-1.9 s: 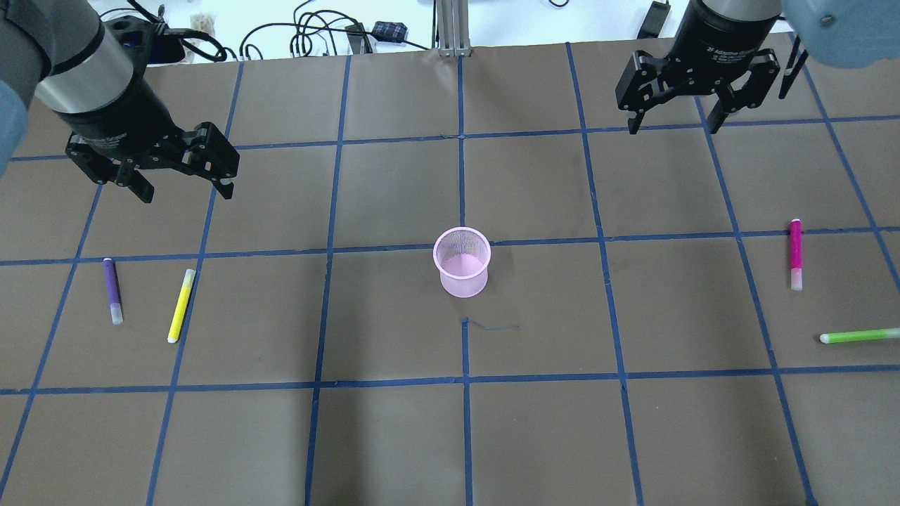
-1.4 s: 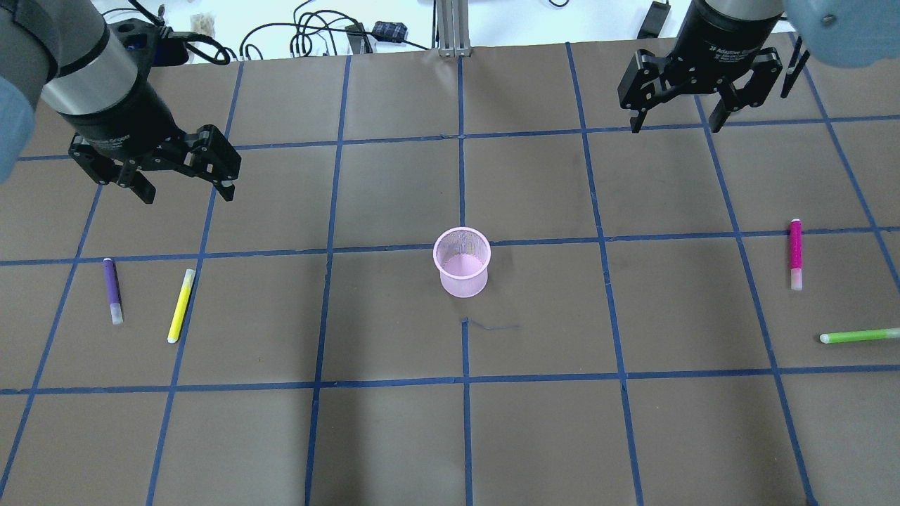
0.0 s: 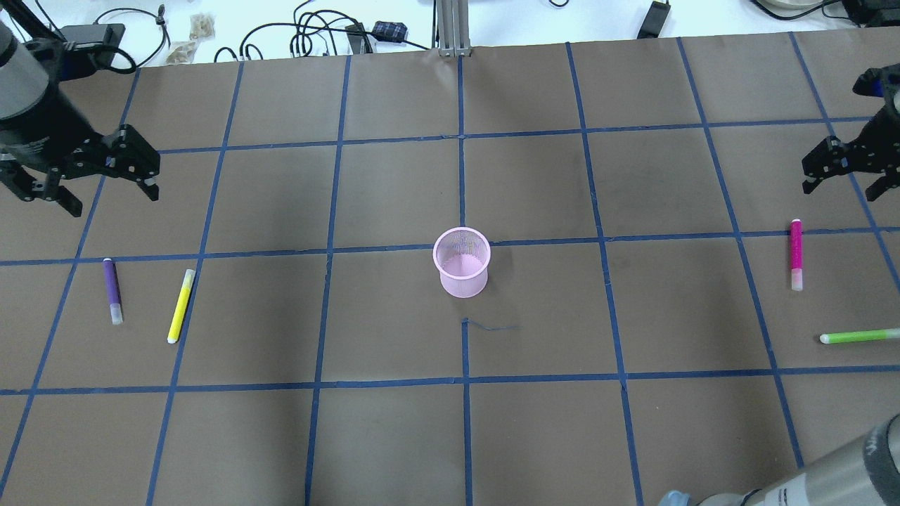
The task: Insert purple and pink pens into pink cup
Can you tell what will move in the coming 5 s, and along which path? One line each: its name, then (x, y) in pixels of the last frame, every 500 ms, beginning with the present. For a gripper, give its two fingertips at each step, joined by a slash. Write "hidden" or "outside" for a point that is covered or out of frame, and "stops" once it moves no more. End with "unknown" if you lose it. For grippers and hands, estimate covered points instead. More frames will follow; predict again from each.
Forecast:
pink pen: (796, 254) (796, 254) (796, 254) (796, 254) (798, 255) (804, 236) (750, 185) (596, 181) hidden hidden (465, 201)
purple pen: (112, 291) (112, 291) (112, 291) (112, 291) (112, 291) (112, 291) (112, 291) (114, 290) (105, 279) (96, 261) (89, 235)
robot's left gripper: (86, 211)/(156, 197) (34, 232)/(97, 210) (39, 257)/(95, 235) (50, 265)/(102, 243) (63, 270)/(112, 249) (76, 273)/(122, 253) (87, 273)/(126, 256) (102, 271)/(120, 263) (104, 265)/(112, 262) (79, 233)/(89, 230) (77, 203)/(87, 200)
robot's right gripper: (807, 188)/(865, 196) (791, 221)/(841, 229) (783, 228)/(827, 238) (782, 236)/(817, 243) (792, 240)/(803, 242) (798, 227)/(808, 228) (742, 159)/(753, 160) (590, 154)/(601, 155) (492, 198)/(502, 200) (482, 207)/(492, 210) (469, 191)/(479, 194)

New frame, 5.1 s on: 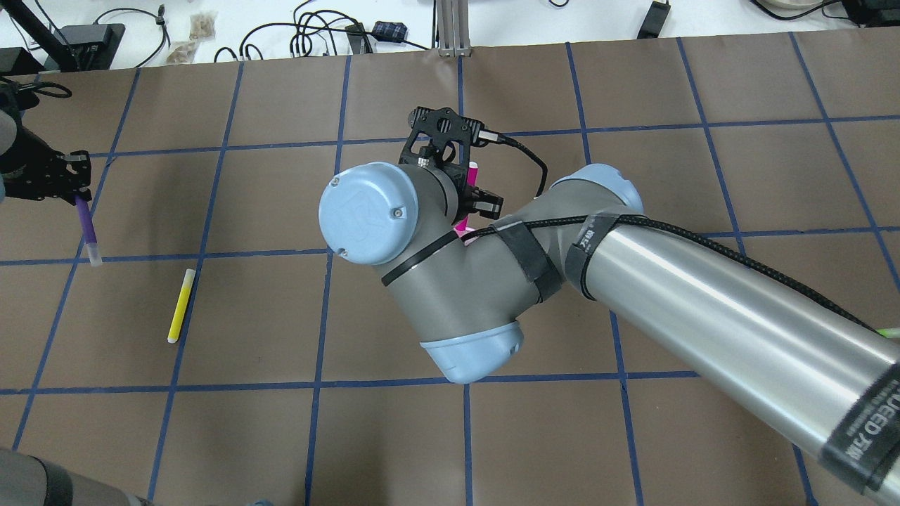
pink pen: (465, 201) (465, 207) (465, 213) (465, 219) (464, 227) (465, 246) stops
purple pen: (87, 229) (91, 225) (96, 221) (101, 218) (107, 213) (121, 201) (156, 182) (217, 155) (305, 149) (382, 168) (427, 195)
robot's left gripper: (78, 200)/(88, 197) (82, 195)/(92, 192) (89, 191)/(99, 188) (93, 189)/(102, 186) (101, 182)/(111, 179) (114, 170)/(124, 167) (133, 151)/(143, 148) (197, 118)/(207, 115) (283, 115)/(293, 110) (360, 136)/(368, 130) (401, 160)/(409, 154)
robot's right gripper: (464, 190)/(474, 193) (466, 189)/(476, 192) (461, 199)/(470, 202) (462, 206)/(471, 209) (462, 212)/(471, 215) (445, 211)/(478, 220) (453, 181)/(511, 190) (542, 139)/(611, 142) (650, 114)/(725, 112) (675, 141)/(751, 138) (651, 154)/(727, 150)

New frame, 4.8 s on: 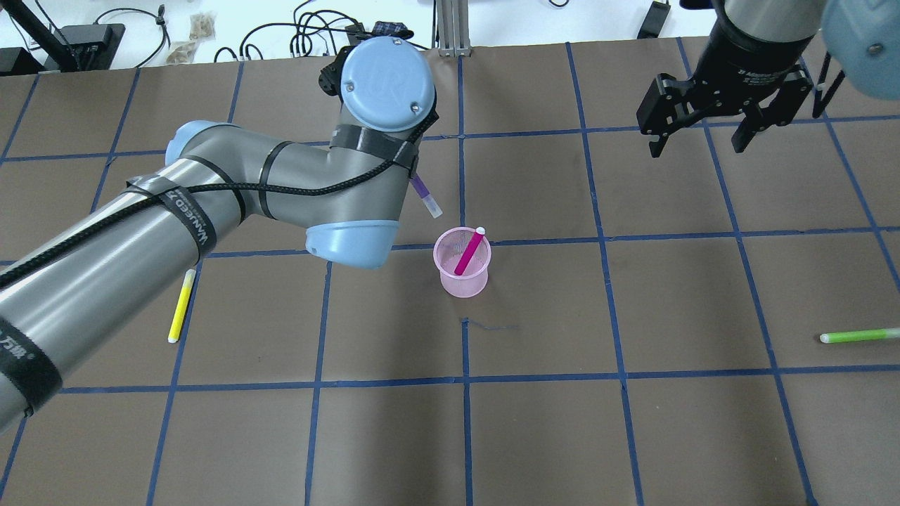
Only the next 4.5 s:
purple pen: (419, 186) (439, 209) hidden hidden hidden hidden hidden (454, 253) stops
robot's left gripper: (389, 151)/(398, 145) (412, 182)/(420, 176) (421, 197)/(429, 192) (426, 206)/(435, 201) (436, 214)/(445, 209) (432, 220)/(456, 206) (414, 209)/(464, 185) (355, 182)/(409, 169) (276, 161)/(336, 154) (210, 162)/(276, 158)
robot's right gripper: (656, 151)/(732, 147) (650, 155)/(725, 152) (651, 155)/(727, 152) (650, 155)/(726, 152) (650, 155)/(726, 152) (649, 155)/(725, 152) (650, 155)/(726, 152) (648, 151)/(724, 148) (634, 151)/(711, 148) (632, 144)/(709, 140)

